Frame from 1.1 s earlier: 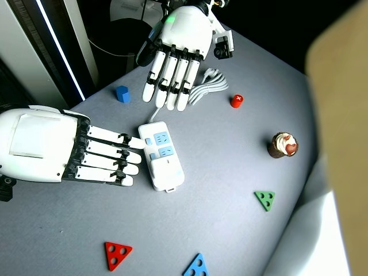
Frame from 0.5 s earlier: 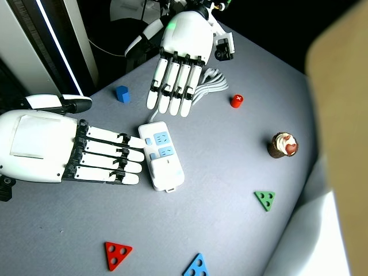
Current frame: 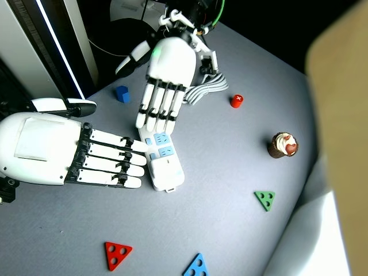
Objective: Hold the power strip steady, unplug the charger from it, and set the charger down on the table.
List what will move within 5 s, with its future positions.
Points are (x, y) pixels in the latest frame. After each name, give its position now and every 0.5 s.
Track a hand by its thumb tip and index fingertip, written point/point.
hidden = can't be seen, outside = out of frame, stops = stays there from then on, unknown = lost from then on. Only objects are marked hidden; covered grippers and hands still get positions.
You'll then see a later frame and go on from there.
left robot hand: (94, 107)/(147, 148) (106, 116)/(155, 166) (113, 144)/(159, 175) (123, 149)/(164, 185) (137, 144)/(170, 185) (144, 150)/(174, 190) (152, 154)/(180, 192) (159, 153)/(185, 190) (159, 154)/(185, 189) (157, 157)/(179, 186) (159, 159)/(175, 179)
right robot hand: (117, 74)/(139, 126) (117, 83)/(138, 135) (120, 89)/(142, 139) stops

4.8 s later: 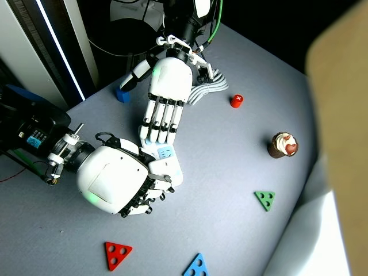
white charger: (163, 168) (174, 162) (135, 183) (109, 194) (94, 197) (97, 200) (99, 202) hidden (99, 202) stops
left robot hand: (155, 160)/(170, 181) (164, 156)/(182, 177) (124, 177)/(143, 199) (98, 187)/(118, 208) (86, 189)/(108, 208) (88, 190)/(122, 211) (93, 183)/(137, 215) (97, 143)/(148, 173) (91, 124)/(149, 138) (89, 132)/(146, 146) (87, 137)/(145, 151)
right robot hand: (122, 90)/(143, 138) (122, 90)/(143, 138) (122, 90)/(143, 138) (122, 89)/(143, 138) (123, 89)/(143, 137) (123, 89)/(144, 137) (123, 89)/(145, 137) (126, 88)/(149, 137) (135, 85)/(167, 135) (134, 76)/(172, 129) (133, 70)/(176, 126)

